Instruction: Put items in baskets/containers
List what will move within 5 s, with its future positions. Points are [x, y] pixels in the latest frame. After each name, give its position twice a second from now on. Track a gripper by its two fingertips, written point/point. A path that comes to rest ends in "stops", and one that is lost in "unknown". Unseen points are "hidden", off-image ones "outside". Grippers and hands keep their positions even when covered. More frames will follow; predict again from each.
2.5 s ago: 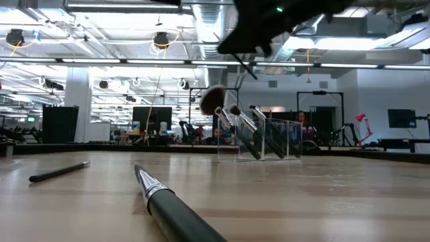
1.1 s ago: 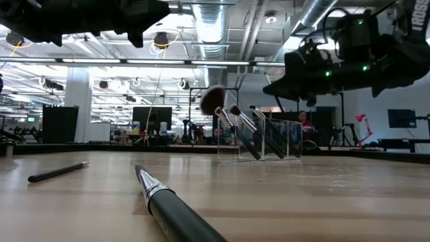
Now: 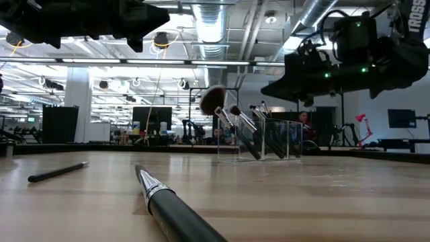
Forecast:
robot's left gripper: [169, 16]/[168, 13] [169, 17]/[168, 13] [168, 13]/[167, 9] outside outside outside outside [191, 12]/outside [208, 34]/[176, 18] [185, 45]/[136, 26] [183, 80]/[136, 80]
robot's right gripper: [261, 92]/[261, 93] [250, 72]/[253, 73] [204, 36]/[208, 41] [164, 61]/[179, 76] [156, 94]/[183, 115] [224, 98]/[238, 101] [328, 46]/[332, 47] [348, 31]/[349, 33] [360, 87]/[359, 93] [334, 90]/[335, 96] [313, 71]/[314, 81]

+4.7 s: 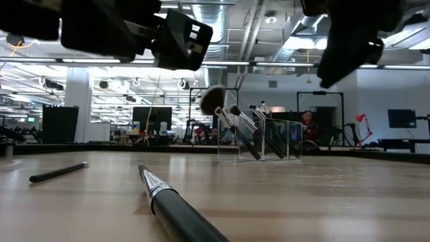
thick black makeup brush: [175, 210] [175, 210] [176, 210] [177, 210] [213, 210] [243, 157] [239, 84] [239, 81] [249, 69] [255, 70] [269, 72]
robot's left gripper: [183, 61]/[136, 49] [178, 127]/[128, 132] [196, 114]/[137, 123] [201, 171]/[143, 185] [181, 189]/[168, 193] [193, 159]/[189, 160] [207, 92]/[205, 92] [208, 91]/[206, 92] [230, 72]/[228, 73] [228, 73]/[226, 74] [231, 64]/[224, 69]
robot's right gripper: [321, 81]/[323, 89] [309, 73]/[311, 82] [305, 73]/[308, 82] [318, 65]/[319, 76] [315, 63]/[317, 74] [316, 39]/[316, 57] [266, 64]/[274, 80] [236, 77]/[247, 94] [237, 78]/[247, 94] [241, 84]/[246, 93] [250, 95]/[251, 96]

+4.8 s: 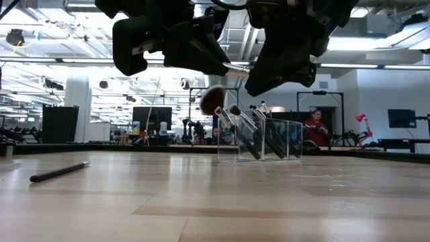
thick black makeup brush: [261, 73] [282, 71] hidden hidden hidden hidden hidden [242, 26] [243, 30] [245, 32] [250, 27]
robot's left gripper: [228, 69]/[225, 71] [226, 17]/[218, 16] outside outside outside outside outside [239, 2]/outside [240, 7]/[239, 5] [239, 3]/outside [239, 4]/outside
robot's right gripper: [247, 92]/[248, 94] [271, 94]/[272, 94] [277, 6]/[278, 8] outside outside outside outside/[226, 7] [226, 10]/[227, 17] [228, 18]/[228, 21] [229, 23]/[229, 25] [231, 17]/[231, 20]

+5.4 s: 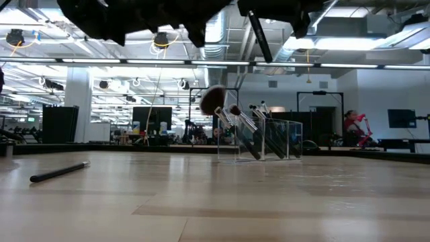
thick black makeup brush: [255, 22] [260, 41] [265, 60] [267, 68] [267, 70] [265, 76] [262, 95] [264, 107] [266, 112] [267, 116] [269, 120]
robot's right gripper: [239, 9]/[240, 12] [244, 13]/[245, 16] [243, 60]/[245, 61] [282, 49]/[283, 51] [287, 55]/[288, 56] [254, 67]/[255, 68] [251, 85]/[252, 86] [254, 97]/[255, 98] [255, 103]/[256, 104] [256, 107]/[257, 108] [259, 116]/[260, 117]

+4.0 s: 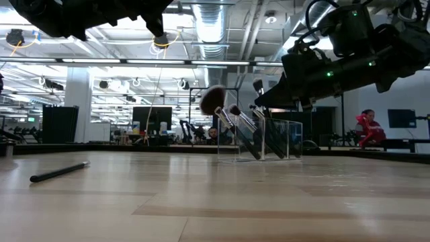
thick black makeup brush: [266, 112] [267, 116] [269, 120] [270, 124] [264, 127] [260, 129] stops
robot's left gripper: outside outside outside outside outside outside outside outside [182, 40]/[180, 30] [164, 87]/[167, 81] [143, 112]/[148, 109]
robot's right gripper: [255, 103]/[256, 104] [256, 107]/[257, 108] [259, 116]/[260, 117] [259, 116]/[261, 117] [258, 116]/[261, 118] [256, 109]/[260, 112] [257, 82]/[260, 84] [270, 73]/[274, 76] [273, 41]/[277, 44] [263, 47]/[266, 48] [265, 52]/[267, 53]

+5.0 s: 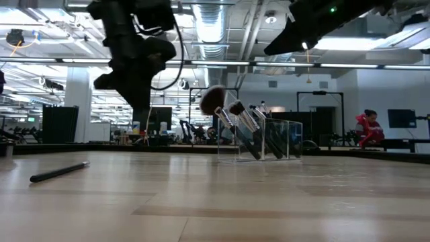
thin black makeup brush: [60, 171] [60, 171] [60, 171] [60, 171] [60, 171] [60, 171] [56, 171] [45, 168] [46, 167] [66, 153] [120, 126]
robot's left gripper: [143, 112]/[148, 109] [97, 123]/[105, 120] [81, 129]/[101, 126] [70, 149]/[91, 147] [66, 160]/[82, 158] [73, 165]/[86, 163] [71, 170]/[83, 168] [74, 166]/[76, 166] [77, 165]/[79, 165] [100, 152]/[102, 151] [133, 118]/[135, 117]
robot's right gripper: [265, 52]/[267, 53] [265, 56]/[266, 57] [270, 70]/[271, 70] [268, 67]/[269, 68] stops

